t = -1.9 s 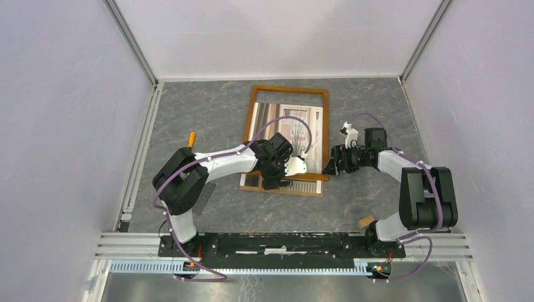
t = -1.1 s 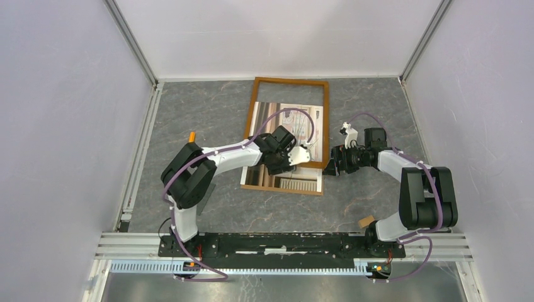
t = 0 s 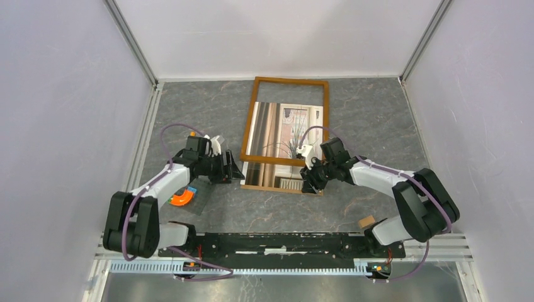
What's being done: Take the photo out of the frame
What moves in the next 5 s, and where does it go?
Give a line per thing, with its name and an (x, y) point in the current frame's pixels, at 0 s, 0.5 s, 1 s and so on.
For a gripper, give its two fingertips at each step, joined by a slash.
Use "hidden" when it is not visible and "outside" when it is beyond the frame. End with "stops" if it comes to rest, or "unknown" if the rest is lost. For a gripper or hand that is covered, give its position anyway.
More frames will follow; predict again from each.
photo of plant and window: (285, 146) (285, 146) (285, 146) (285, 146) (285, 146) (285, 147) (285, 148) (281, 154) (270, 163) (275, 140) (300, 91)
robot's left gripper: (231, 181)/(244, 177) (238, 179)/(246, 176) (245, 173)/(248, 171) (245, 177)/(250, 174) (248, 173)/(248, 173) (250, 170)/(250, 170) (249, 169)/(249, 168) (228, 170)/(240, 158) (213, 163)/(226, 150) (212, 157)/(225, 145) (211, 155)/(224, 142)
robot's right gripper: (302, 190)/(305, 184) (298, 187)/(301, 181) (297, 186)/(300, 180) (296, 188)/(300, 178) (295, 189)/(299, 173) (286, 193)/(288, 176) (287, 182)/(287, 182) (274, 188)/(274, 188) (267, 170)/(267, 170) (283, 122)/(283, 122) (319, 49)/(319, 49)

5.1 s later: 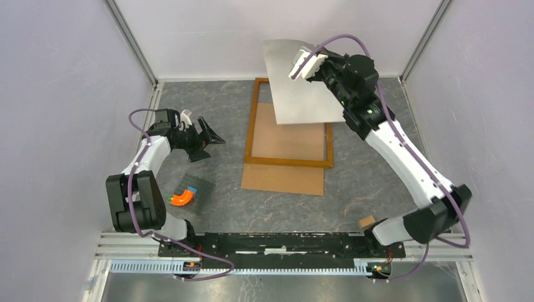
wooden picture frame: (290, 122) (290, 122) (290, 122) (290, 122) (290, 122) (290, 122) (290, 122) (290, 128) (289, 137) (288, 147) (288, 157)
photo of plant and window: (304, 83) (291, 64) (293, 102) (291, 120) (290, 122) (290, 122) (290, 122) (289, 128) (288, 137) (288, 147) (288, 157)
brown backing board: (286, 148) (286, 148) (286, 148) (286, 148) (286, 148) (286, 148) (286, 148) (286, 153) (286, 162) (286, 170) (286, 173)
robot's left gripper: (211, 155)/(224, 142) (210, 151)/(223, 138) (209, 150)/(222, 138) (209, 150)/(222, 138) (211, 137)/(227, 130) (232, 129)/(247, 126) (238, 131)/(251, 130) (247, 136)/(251, 136) (245, 150)/(246, 150) (239, 157)/(245, 157) (237, 157)/(247, 158)
robot's right gripper: (318, 45)/(318, 45) (301, 50)/(301, 50) (294, 135)/(294, 135) (293, 149)/(293, 149) (293, 154)/(293, 131) (319, 124)/(331, 111) (325, 132)/(335, 129) (324, 135)/(330, 133) (325, 146)/(330, 145) (325, 154)/(329, 153) (325, 168)/(331, 166)

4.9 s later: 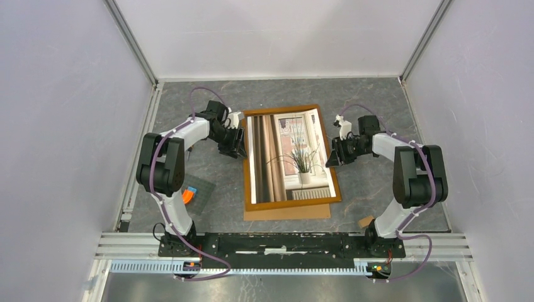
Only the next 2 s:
robot's left gripper: (238, 157)/(247, 157) (238, 152)/(249, 152) (230, 144)/(246, 143) (199, 99)/(217, 97) (168, 121)/(187, 116)
robot's right gripper: (326, 165)/(331, 163) (322, 173)/(330, 170) (325, 175)/(337, 171) (343, 106)/(360, 96) (374, 112)/(393, 109)

